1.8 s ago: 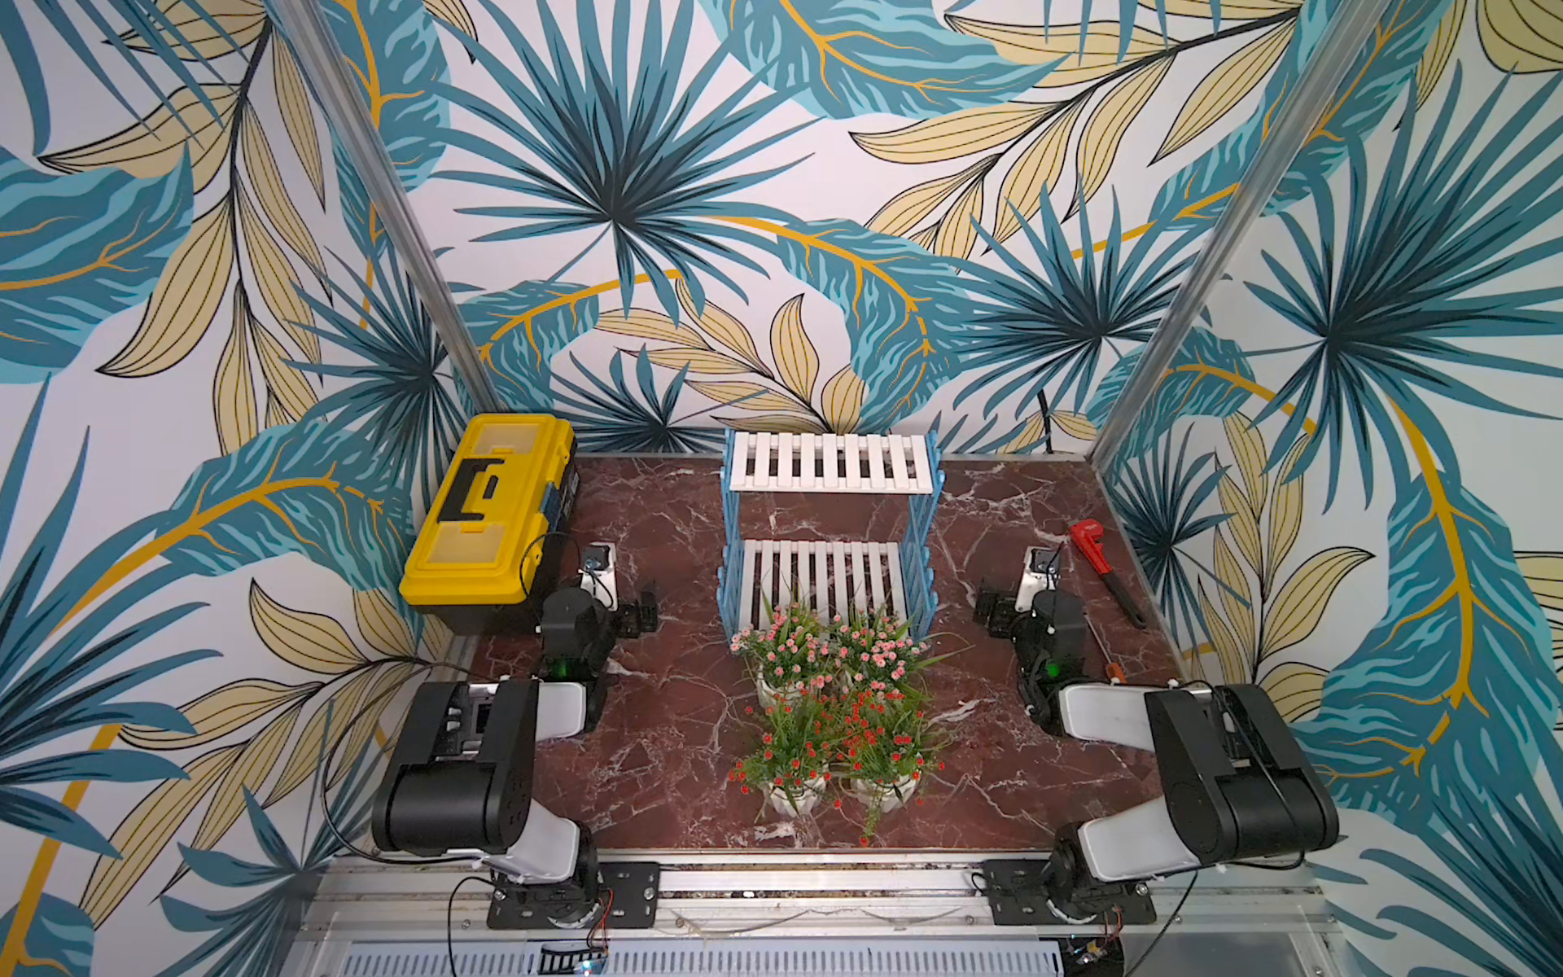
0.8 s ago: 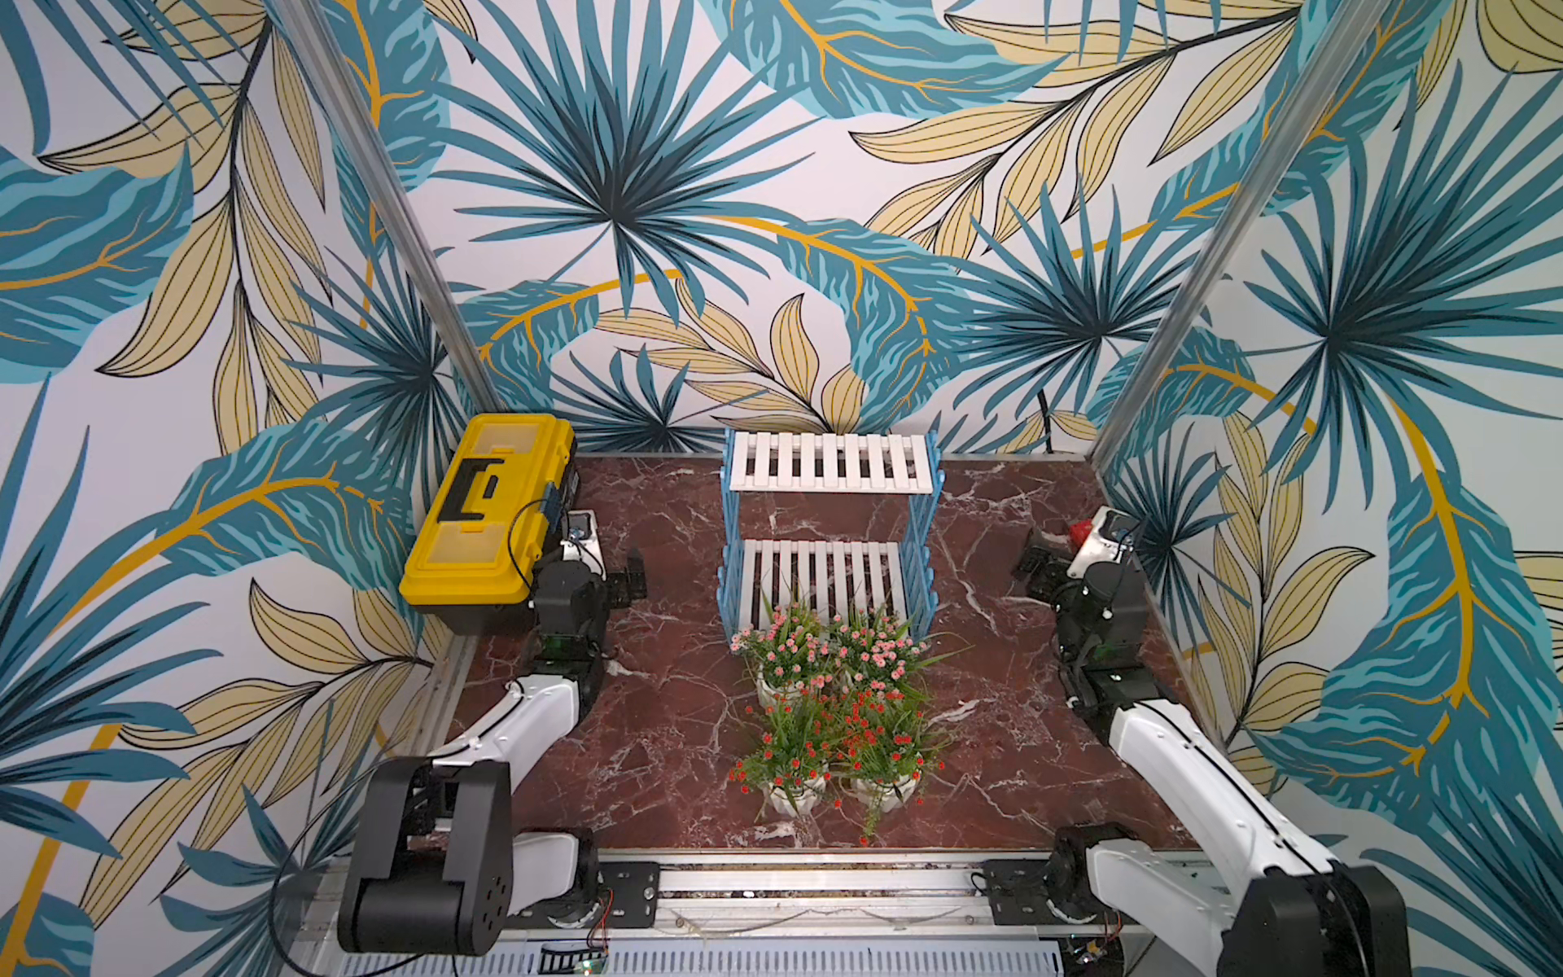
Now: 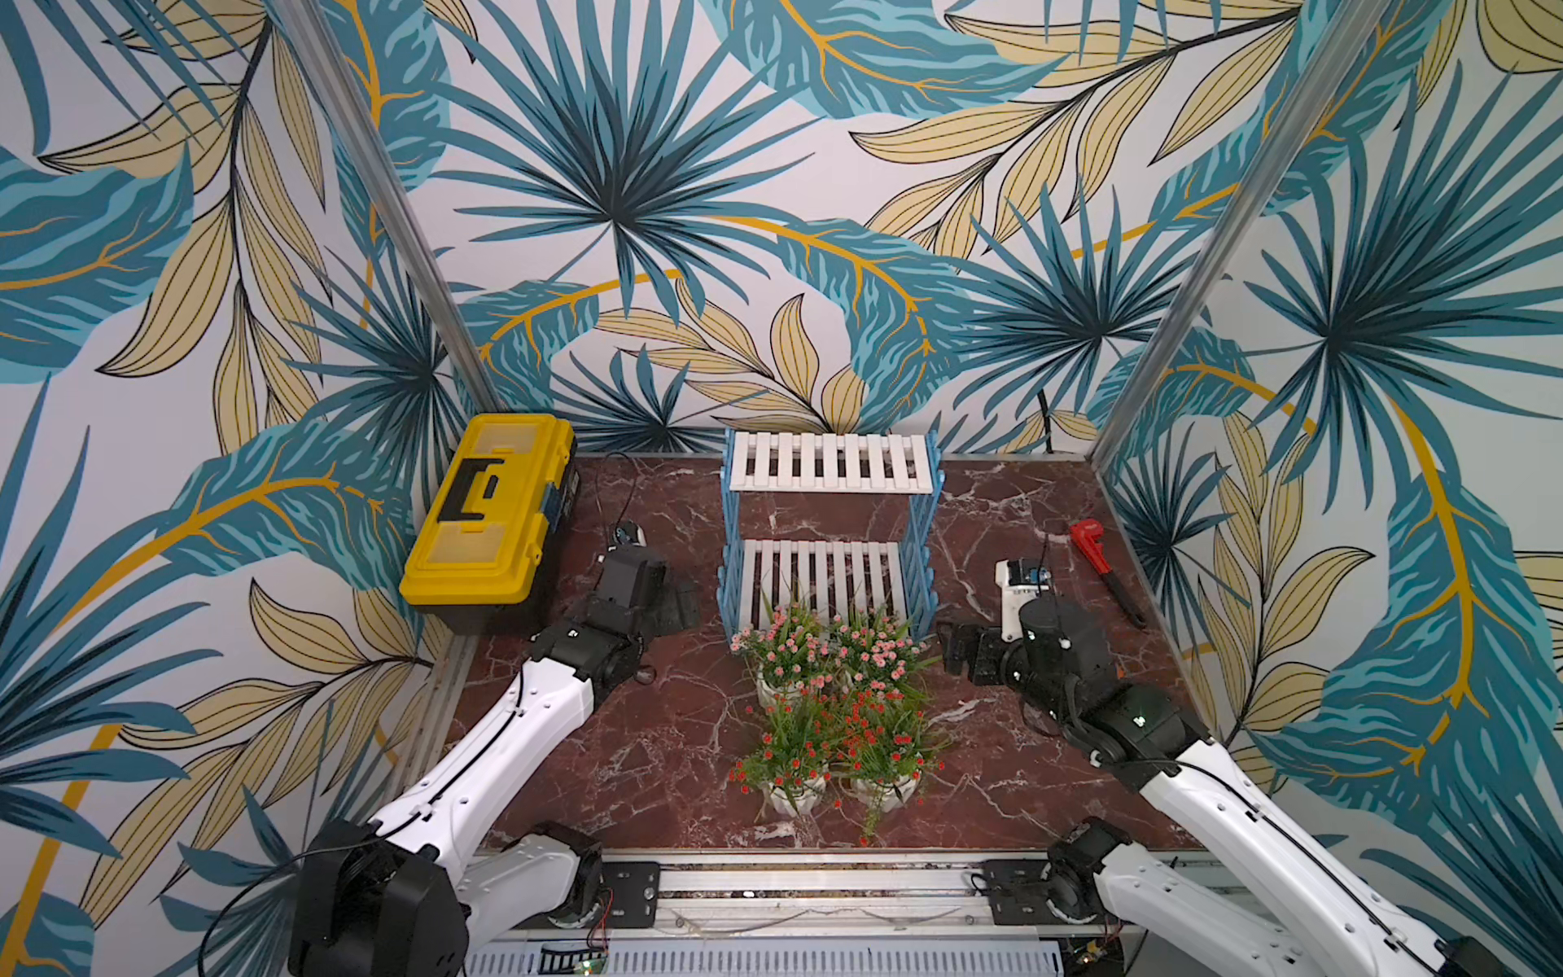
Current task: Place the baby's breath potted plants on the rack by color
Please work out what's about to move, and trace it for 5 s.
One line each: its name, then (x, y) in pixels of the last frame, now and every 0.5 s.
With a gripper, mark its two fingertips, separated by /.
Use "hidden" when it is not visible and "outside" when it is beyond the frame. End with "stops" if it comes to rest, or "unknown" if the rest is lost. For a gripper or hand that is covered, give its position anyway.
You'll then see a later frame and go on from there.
red-flowered plant in white pot: (884, 750) (884, 750) (884, 750) (884, 750) (884, 750) (883, 748) (881, 744) (880, 741) (883, 733) (879, 645) (870, 504)
robot's right gripper: (938, 625)/(999, 624) (896, 725)/(954, 701) (876, 819)/(932, 773) (877, 847)/(935, 804) (872, 803)/(931, 767) (857, 789)/(914, 755) (848, 773)/(904, 741) (838, 761)/(894, 729) (850, 760)/(903, 730) (865, 717)/(924, 686) (850, 549)/(915, 528)

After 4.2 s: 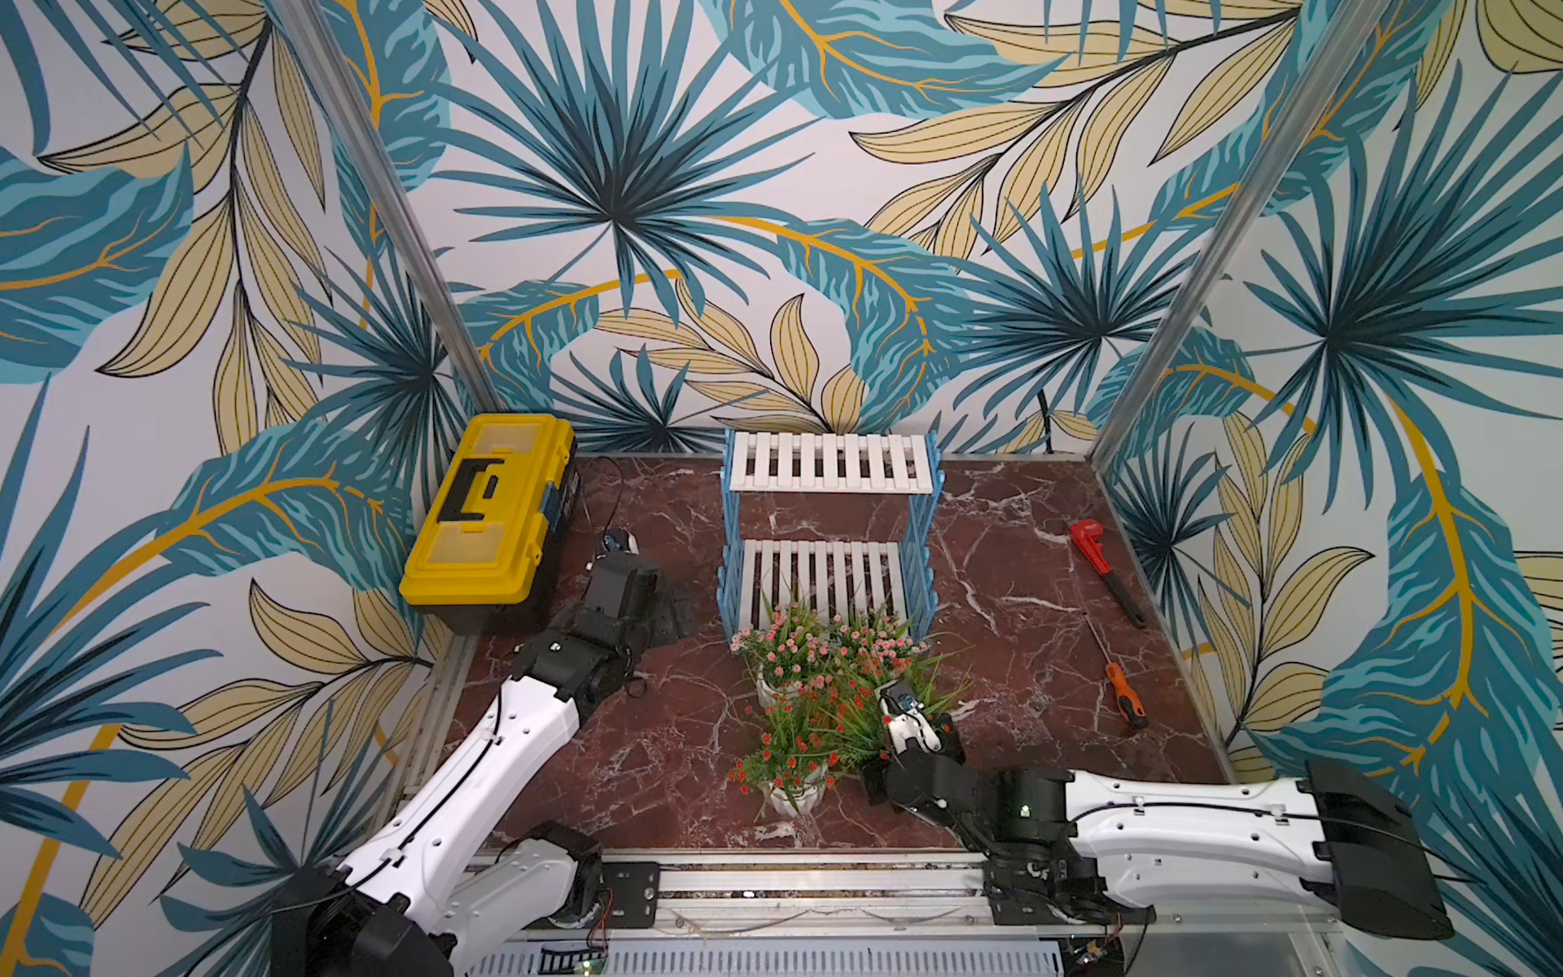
red-flowered plant in white pot: (884, 730) (876, 589) (867, 447) (869, 420) (869, 410) stops
robot's right gripper: (853, 750)/(908, 719) (867, 655)/(931, 629) (842, 484)/(906, 464) (846, 453)/(906, 437) (847, 439)/(906, 425) (843, 434)/(901, 419) (842, 435)/(900, 419) (843, 438)/(901, 423) (845, 431)/(909, 415) (849, 427)/(913, 410) (874, 450)/(942, 428)

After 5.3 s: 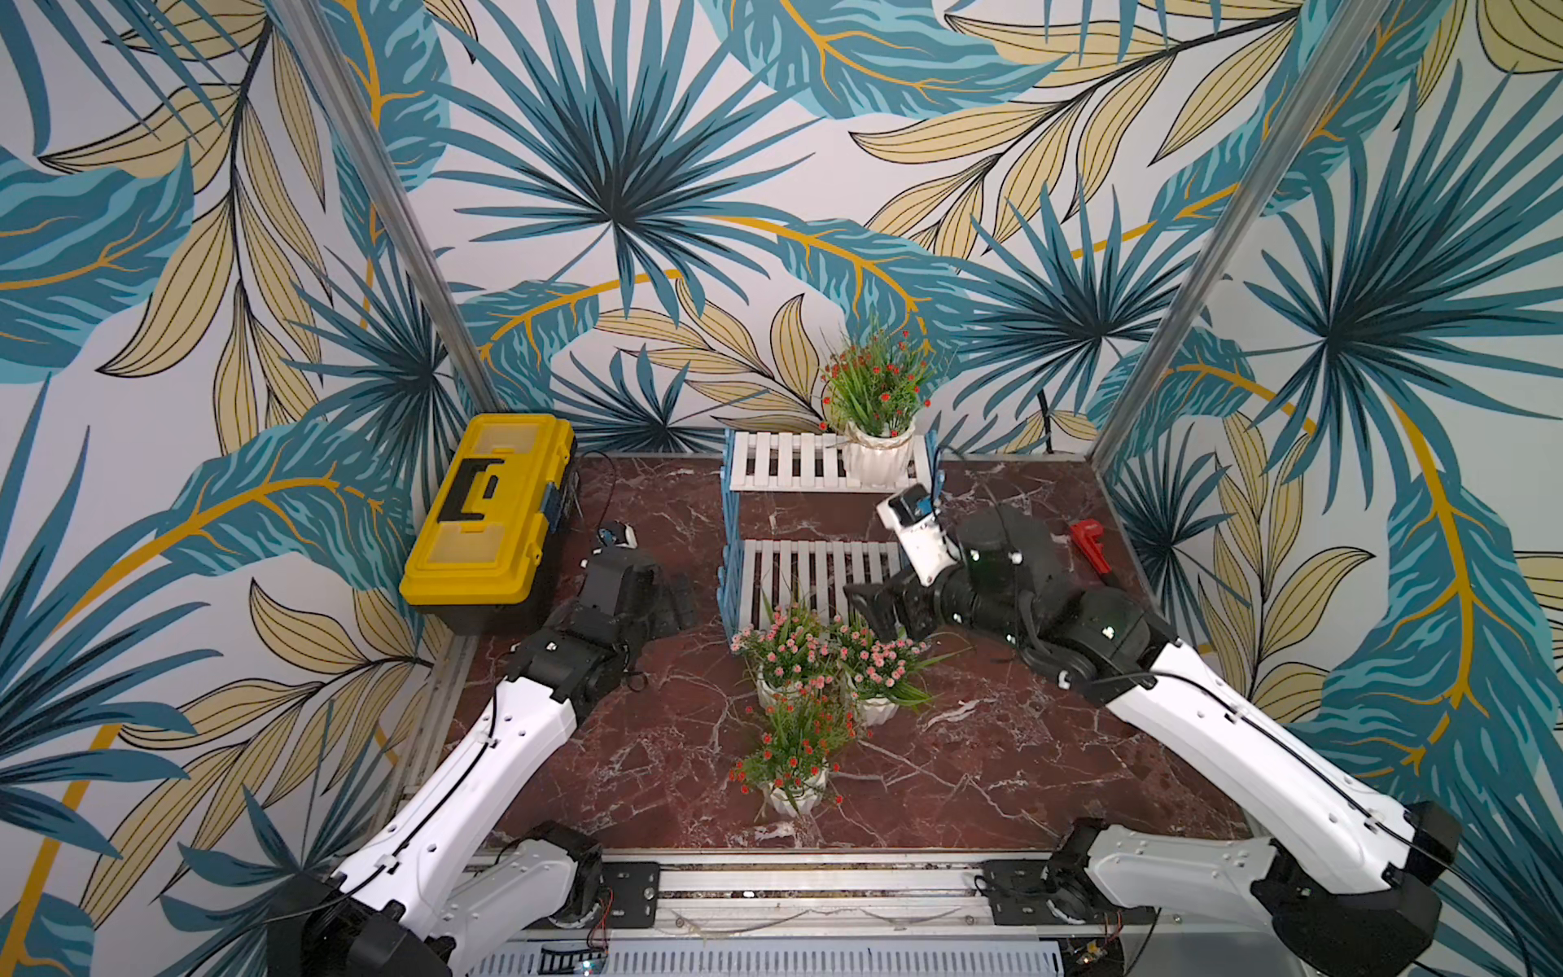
red-flowered plant in white pot: (791, 755) (791, 755) (791, 755) (791, 755) (790, 754) (787, 751) (780, 747) (772, 742) (769, 739) (759, 710) (748, 604)
robot's right gripper: (847, 589)/(904, 547) (843, 770)/(892, 712) (828, 826)/(876, 767) (785, 835)/(828, 773) (779, 818)/(819, 758) (769, 811)/(805, 748) (763, 806)/(796, 743) (741, 789)/(779, 729) (740, 780)/(776, 726) (747, 767)/(786, 710) (733, 658)/(781, 600)

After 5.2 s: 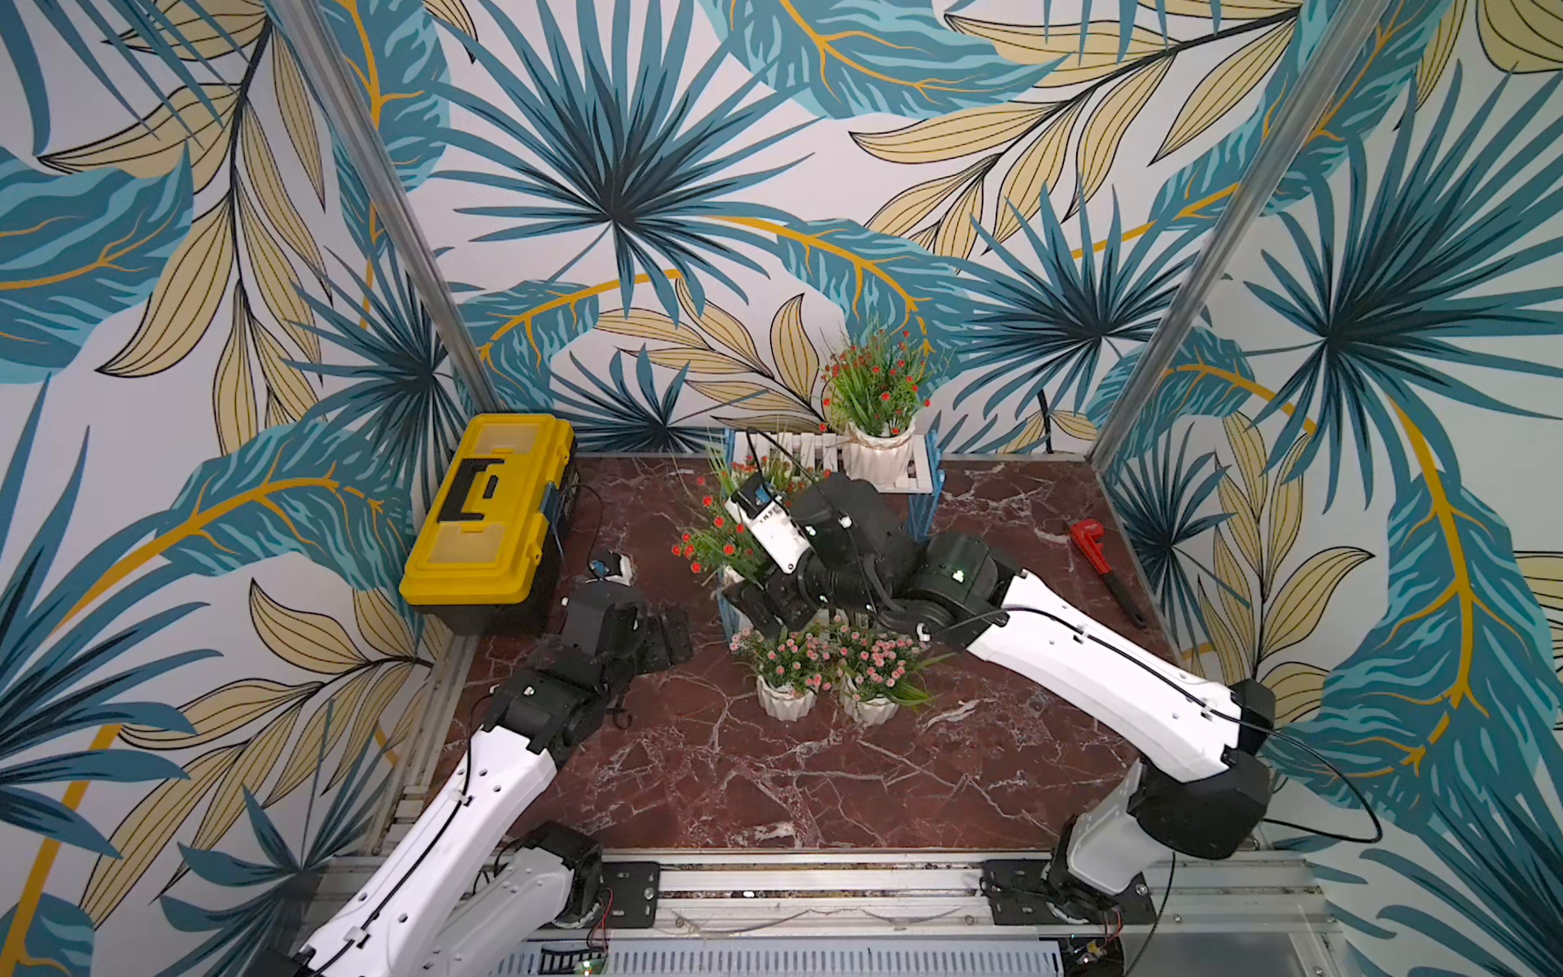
red-flowered plant in white pot: (745, 545) (755, 445) (766, 412) stops
robot's left gripper: (620, 629)/(687, 617) (615, 635)/(681, 622) (620, 631)/(684, 617) (620, 625)/(685, 612) (619, 626)/(683, 612) (618, 627)/(681, 612) (620, 627)/(683, 612) (623, 629)/(686, 614) (631, 632)/(693, 619) (642, 633)/(705, 624) (689, 704)/(750, 718)
robot's right gripper: (729, 593)/(778, 539) (740, 492)/(792, 452) (742, 463)/(794, 428) (740, 453)/(794, 419) (745, 444)/(798, 414) (746, 443)/(799, 413) (742, 440)/(799, 408) (747, 432)/(806, 400) (745, 422)/(805, 389) (809, 430)/(878, 395) (850, 557)/(912, 526)

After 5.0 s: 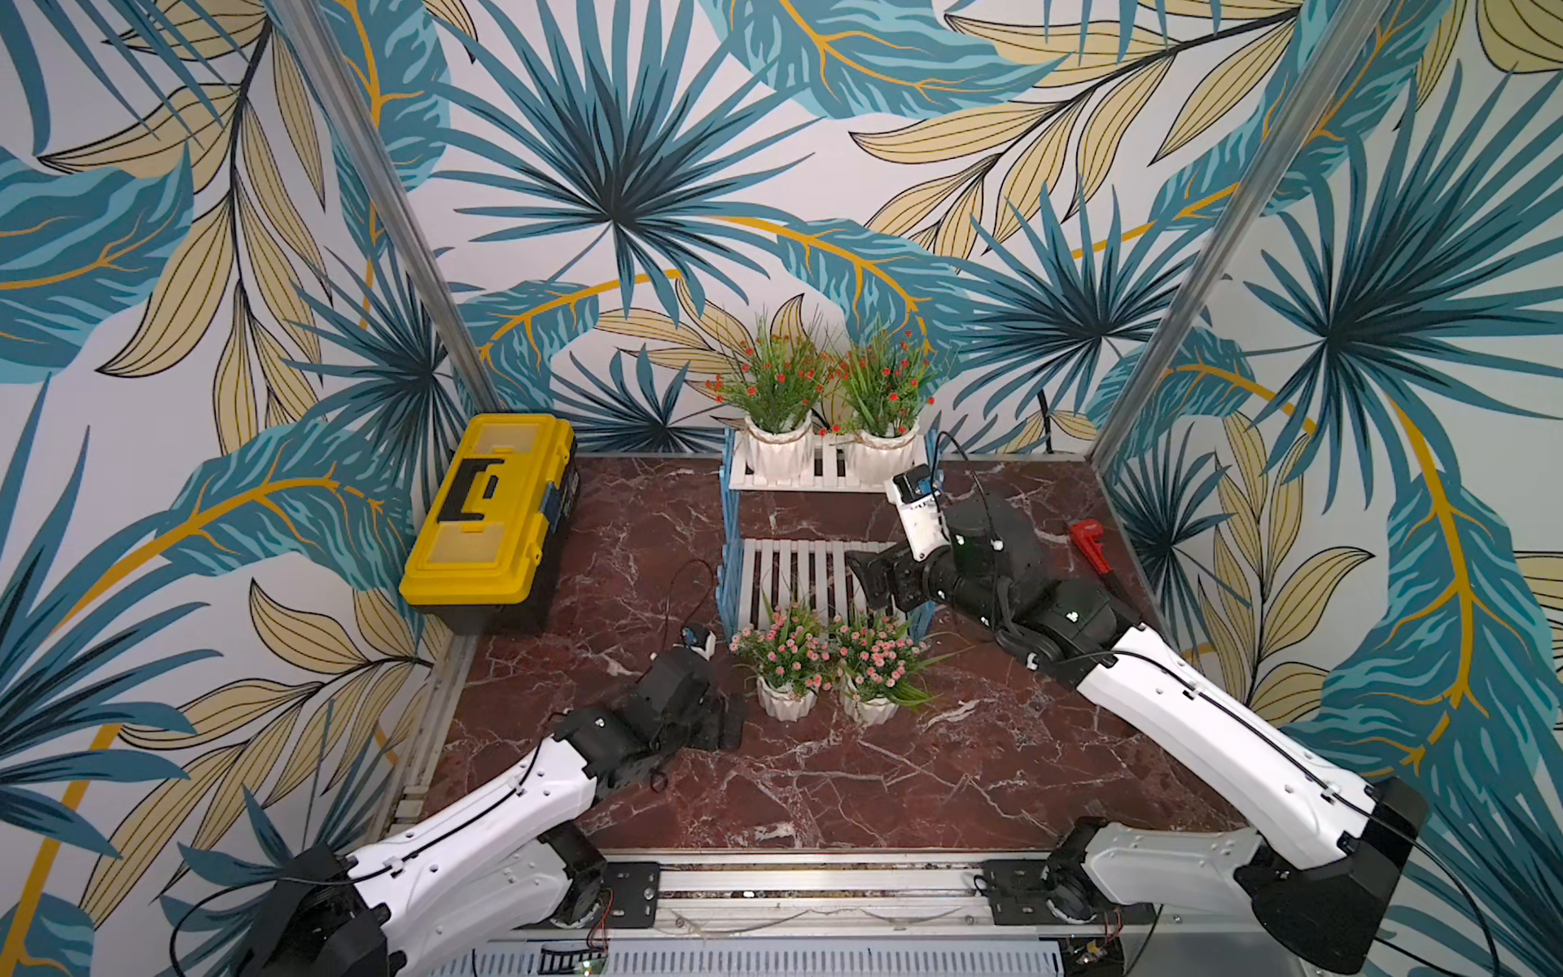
pink-flowered plant in white pot: (786, 662) (786, 662) (786, 662) (788, 660) (794, 656) (792, 655) (785, 640) (788, 596) (784, 574) stops
robot's left gripper: (684, 698)/(746, 710) (732, 698)/(789, 729) (753, 683)/(809, 715) (760, 674)/(814, 706) (774, 658)/(826, 693) (775, 664)/(821, 698) (769, 646)/(819, 678) (767, 594)/(820, 614) (764, 583)/(817, 598) stops

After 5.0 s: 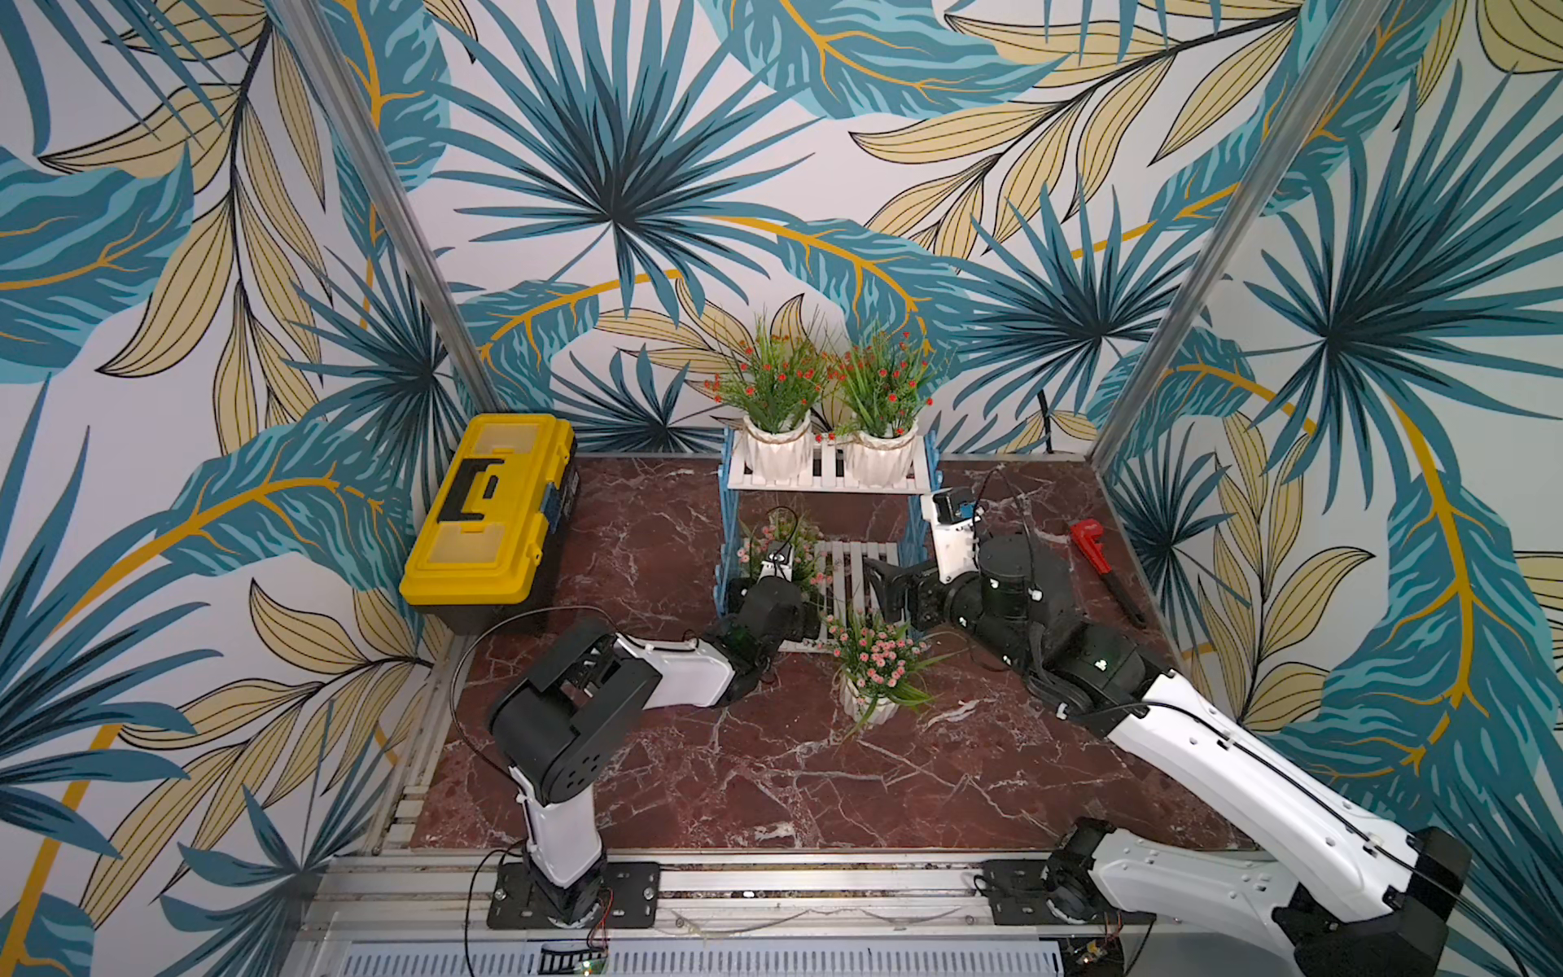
robot's left gripper: (757, 579)/(814, 591) (759, 562)/(820, 573) (754, 589)/(816, 610) (767, 672)/(822, 706) (788, 710)/(836, 756) (823, 701)/(864, 754) (836, 673)/(874, 725) (854, 666)/(888, 721) (874, 651)/(907, 705) (864, 656)/(897, 705) (847, 639)/(888, 684)

